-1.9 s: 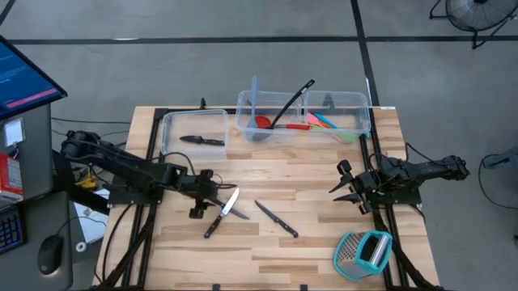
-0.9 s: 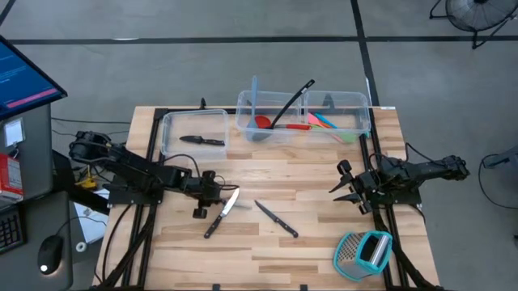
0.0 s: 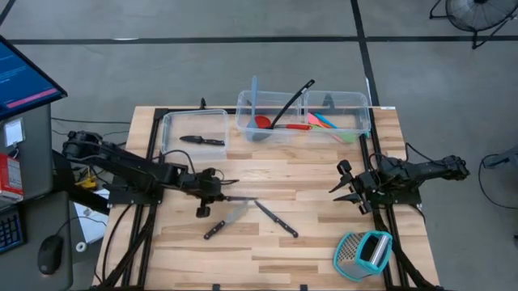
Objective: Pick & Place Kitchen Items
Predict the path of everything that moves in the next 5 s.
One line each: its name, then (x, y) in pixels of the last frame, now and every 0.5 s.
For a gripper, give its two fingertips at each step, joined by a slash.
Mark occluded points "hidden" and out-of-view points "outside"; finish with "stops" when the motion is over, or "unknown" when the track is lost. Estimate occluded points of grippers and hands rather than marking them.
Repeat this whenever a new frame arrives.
small black-handled paring knife: (234, 198) (239, 184) (213, 177) (203, 162) (197, 146) (191, 129) (195, 129) (200, 133) (204, 137) (204, 139) (205, 142)
wide-bladed black-handled knife: (227, 220) (236, 229) stops
robot's left gripper: (223, 198)/(222, 200) (228, 188)/(228, 189) (215, 182)/(214, 183) (201, 172)/(200, 174) (210, 133)/(211, 134) (186, 131)/(187, 133) (190, 135)/(191, 136) (191, 138)/(192, 140) (191, 138)/(193, 141) (195, 126)/(200, 134) (214, 167)/(213, 178)

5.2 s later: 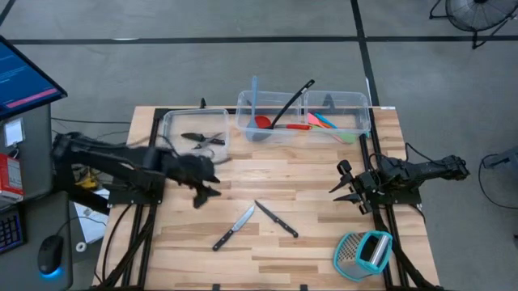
wide-bladed black-handled knife: (234, 228) (234, 228) (234, 228) (234, 228) (234, 228) (233, 221) (231, 203) (223, 185) (218, 180) stops
robot's left gripper: (220, 182)/(221, 193) (232, 201)/(236, 210) (227, 219)/(231, 228) (236, 232)/(236, 233) (239, 231)/(239, 231) (238, 225)/(238, 225) (237, 206)/(237, 206) (229, 176)/(229, 176) (221, 182)/(221, 182) (216, 198)/(217, 204) (211, 191)/(215, 200)

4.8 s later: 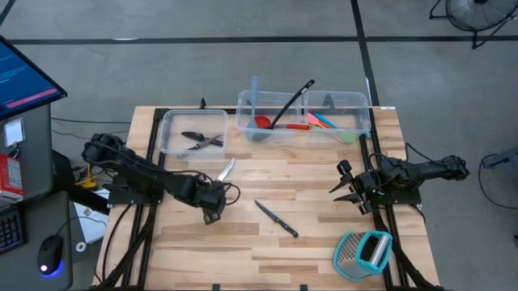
wide-bladed black-handled knife: (218, 181) (218, 181) (218, 182) (219, 182) (219, 182) (219, 182) (230, 182) (221, 177) (210, 146) (197, 99) (193, 112)
robot's left gripper: (212, 195)/(216, 203) (209, 188)/(214, 196) (205, 184)/(211, 192) (202, 188)/(208, 198) (204, 193)/(205, 195) (206, 192)/(207, 193) (222, 195)/(223, 197) (220, 187)/(218, 190) (215, 163)/(214, 167) (196, 113)/(198, 115) (183, 122)/(185, 124)

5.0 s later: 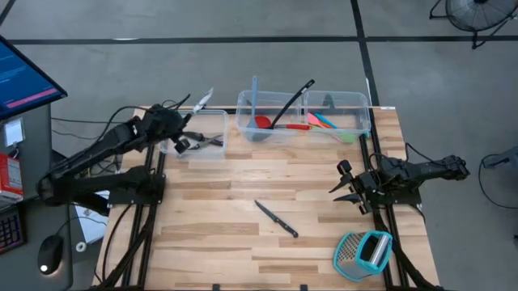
wide-bladed black-handled knife: (193, 112) (195, 120) (199, 130) (200, 134) (201, 138) (201, 143) (202, 147) hidden (202, 147) stops
robot's left gripper: (183, 122)/(185, 124) (183, 130)/(184, 133) (182, 137)/(183, 139) (184, 142)/(185, 144) (184, 142)/(185, 145) (183, 138)/(186, 146) (194, 129)/(198, 140) (233, 154)/(231, 167) (270, 201)/(265, 211) (281, 215)/(274, 224) (282, 220)/(275, 228)

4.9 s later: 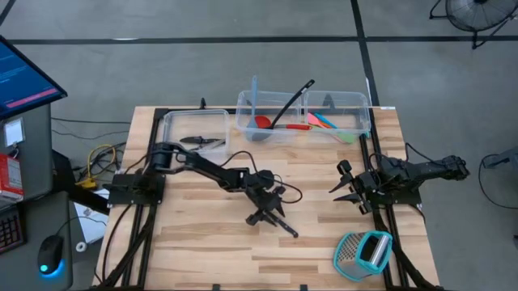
narrow-bladed black-handled knife: (276, 219) (276, 219) (277, 217) (276, 213) (277, 196) (222, 148) (204, 121) (198, 119) (199, 125) (203, 132) (203, 138)
robot's left gripper: (283, 219)/(276, 227) (282, 217)/(277, 224) (279, 218)/(277, 221) (277, 213)/(277, 215) (277, 197)/(276, 199) (227, 149)/(226, 152) (200, 115)/(201, 117) (198, 120)/(199, 122) (200, 125)/(201, 127) (204, 130)/(205, 132) (203, 129)/(205, 133)

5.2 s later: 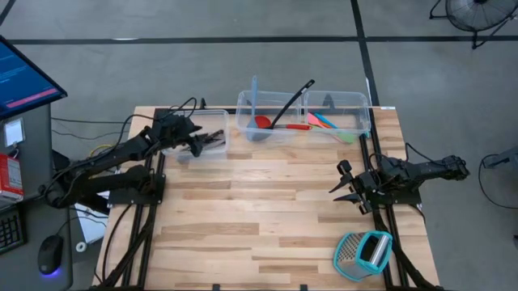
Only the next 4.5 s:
robot's left gripper: (202, 128)/(206, 134) (206, 121)/(209, 128) (173, 128)/(173, 128) (185, 145)/(185, 145) (199, 165)/(199, 165) (203, 187)/(203, 187) (203, 187)/(203, 187) (203, 186)/(203, 186) (200, 184)/(200, 184) (199, 183)/(199, 183)

